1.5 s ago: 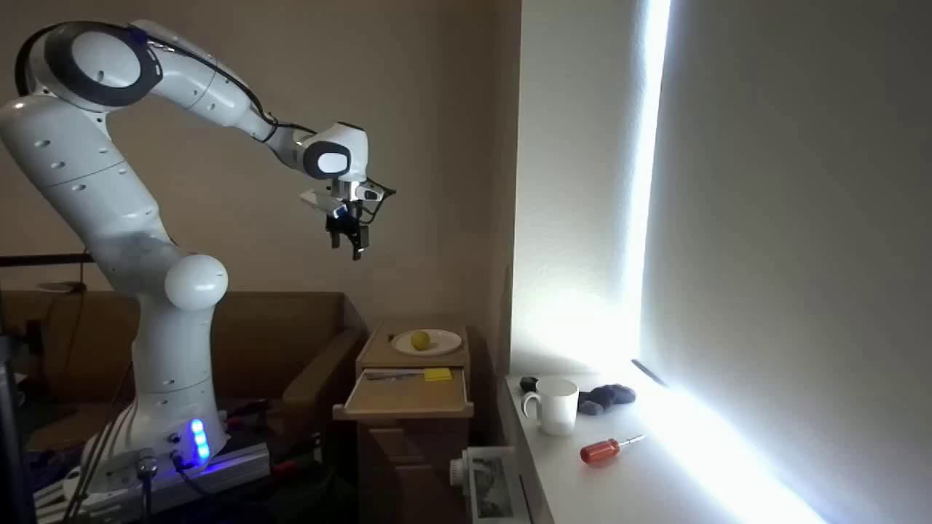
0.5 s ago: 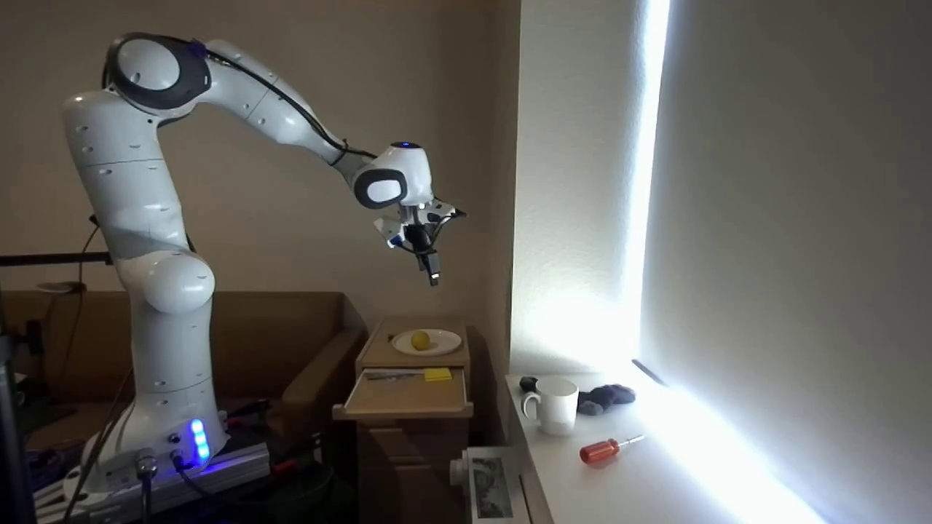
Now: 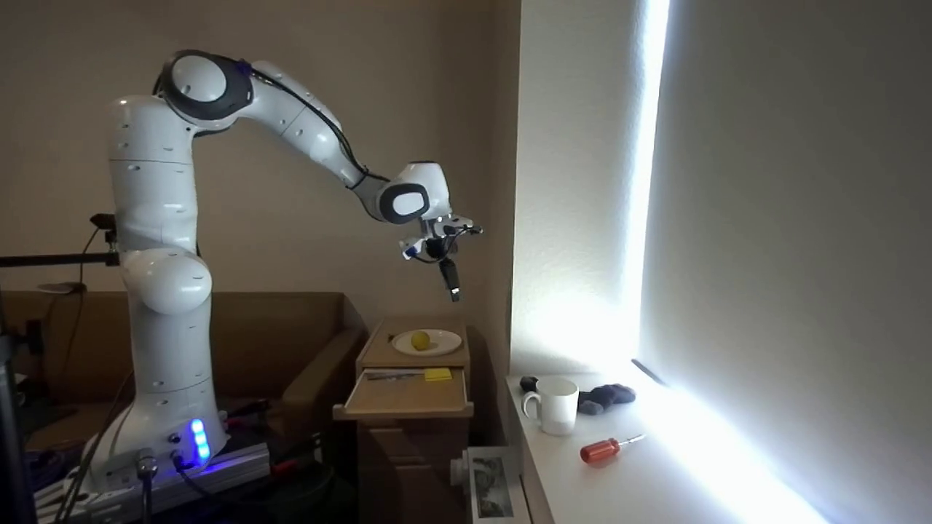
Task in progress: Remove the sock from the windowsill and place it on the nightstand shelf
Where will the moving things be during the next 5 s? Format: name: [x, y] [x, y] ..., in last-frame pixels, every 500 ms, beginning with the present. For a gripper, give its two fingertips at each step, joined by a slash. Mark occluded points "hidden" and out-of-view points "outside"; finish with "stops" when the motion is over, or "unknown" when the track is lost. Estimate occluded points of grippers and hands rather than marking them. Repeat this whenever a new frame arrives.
gripper: [458, 299]/[451, 289] [496, 325]/[499, 317] [501, 327]/[505, 320] [513, 348]/[530, 339] [510, 361]/[530, 351] [522, 367]/[543, 355] [517, 375]/[539, 364] [516, 376]/[540, 367] [525, 381]/[549, 372] [527, 386]/[552, 377] [533, 396]/[559, 388]

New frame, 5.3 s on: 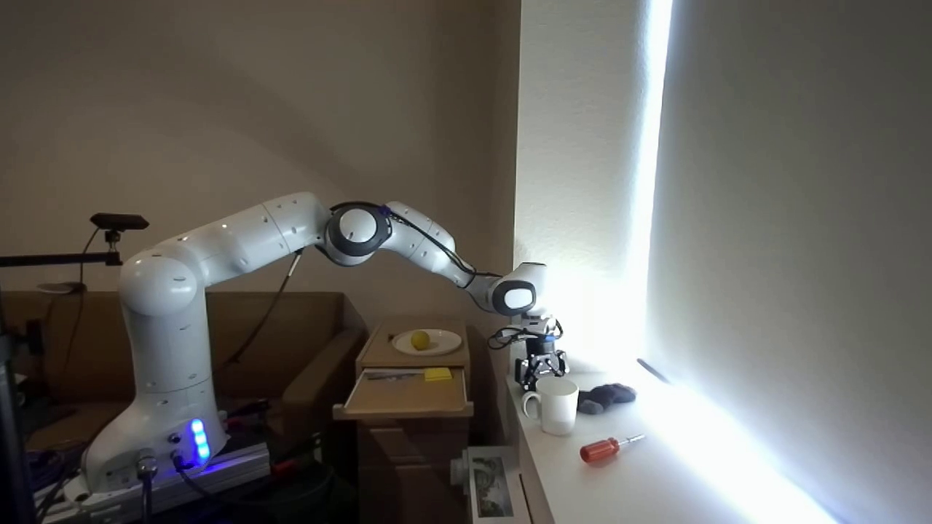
dark sock: [585, 394] [586, 393] [593, 378] [601, 361] [609, 318] [601, 284] [596, 272] [599, 272] [612, 262] [604, 272] [573, 317]
gripper: [532, 399]/[558, 391] [538, 398]/[555, 392] [550, 396]/[553, 395] [586, 351]/[588, 350] [593, 297]/[594, 295] [576, 259]/[576, 258] [572, 258]/[571, 257] [587, 254]/[585, 254] [606, 237]/[603, 238] [600, 244]/[597, 245] [579, 312]/[576, 312]

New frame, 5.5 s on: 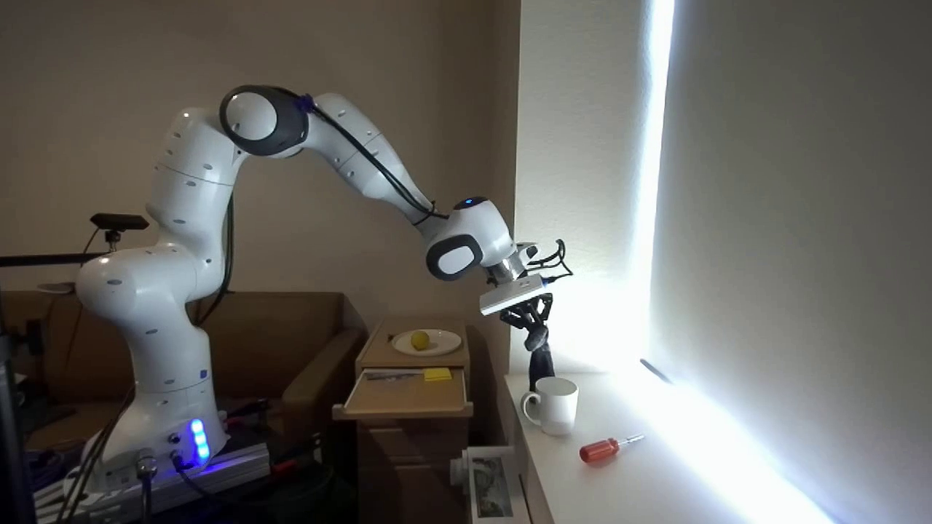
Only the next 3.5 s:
dark sock: [540, 365] [497, 370] [478, 368] [411, 351] [384, 357] [380, 359] [389, 353] [398, 346]
gripper: [544, 335]/[541, 336] [492, 334]/[489, 336] [485, 329]/[482, 331] [432, 313]/[430, 315] [402, 324]/[400, 326] [393, 324]/[391, 325] [395, 318]/[392, 319] [408, 304]/[400, 310]

